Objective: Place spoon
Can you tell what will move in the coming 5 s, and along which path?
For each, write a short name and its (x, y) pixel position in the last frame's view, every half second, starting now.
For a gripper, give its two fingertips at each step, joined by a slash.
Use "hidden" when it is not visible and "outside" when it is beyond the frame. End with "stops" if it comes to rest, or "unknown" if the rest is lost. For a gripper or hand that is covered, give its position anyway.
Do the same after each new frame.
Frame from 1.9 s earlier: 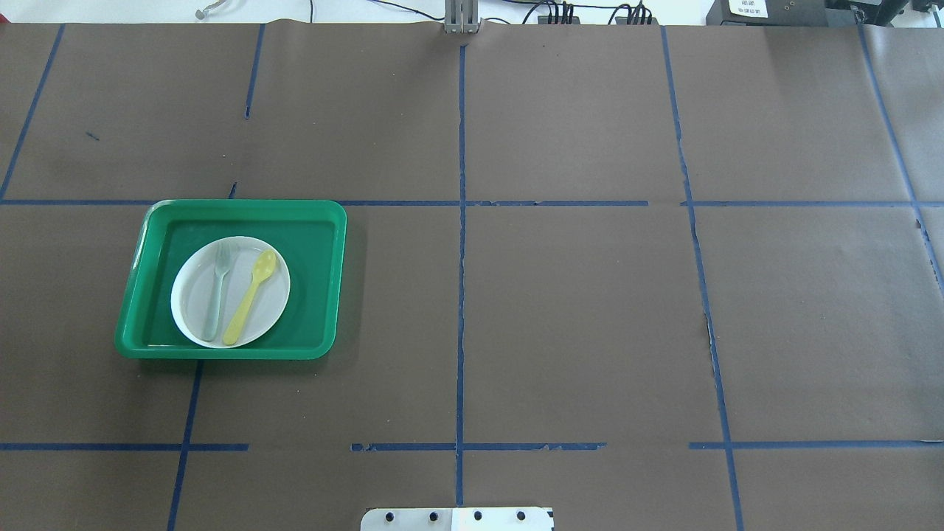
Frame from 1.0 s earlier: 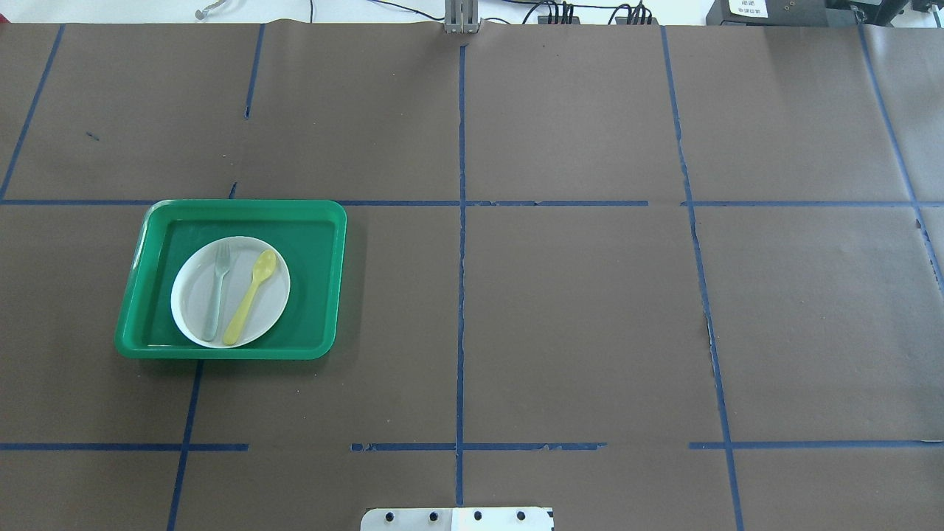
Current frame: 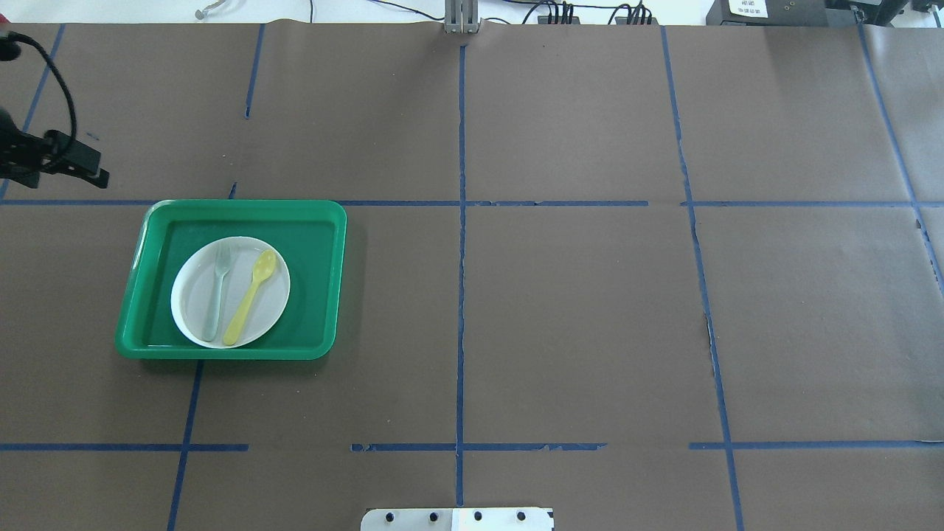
yellow plastic spoon: (251, 296) (251, 296) (251, 296) (251, 296) (251, 296) (251, 296) (251, 295) (247, 286) (230, 267) (246, 251) (282, 266)
robot's left gripper: (40, 182)/(104, 183) (161, 234)/(219, 230) (203, 265)/(257, 262) (221, 284)/(261, 283) (228, 293)/(266, 292) (236, 296)/(269, 296) (248, 298)/(260, 298) (249, 294)/(254, 295) (226, 268)/(231, 268) (241, 255)/(247, 255) (284, 267)/(290, 267)

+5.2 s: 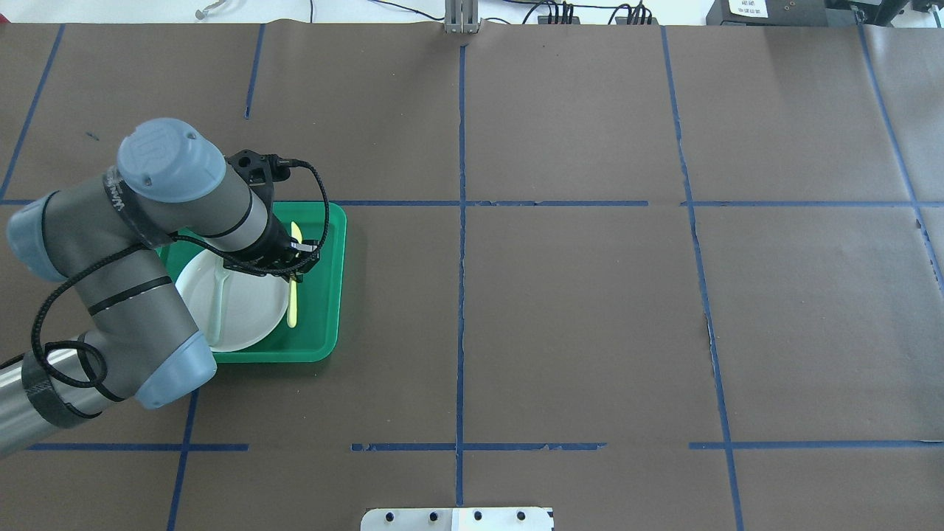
yellow plastic spoon: (293, 274) (303, 286) stops
robot's left gripper: (293, 277)/(298, 277) (304, 292)/(310, 292) (306, 292)/(312, 292) (304, 291)/(313, 291) (294, 284)/(320, 282) (256, 243)/(306, 237) (150, 145)/(218, 145) outside/(36, 117) outside outside outside

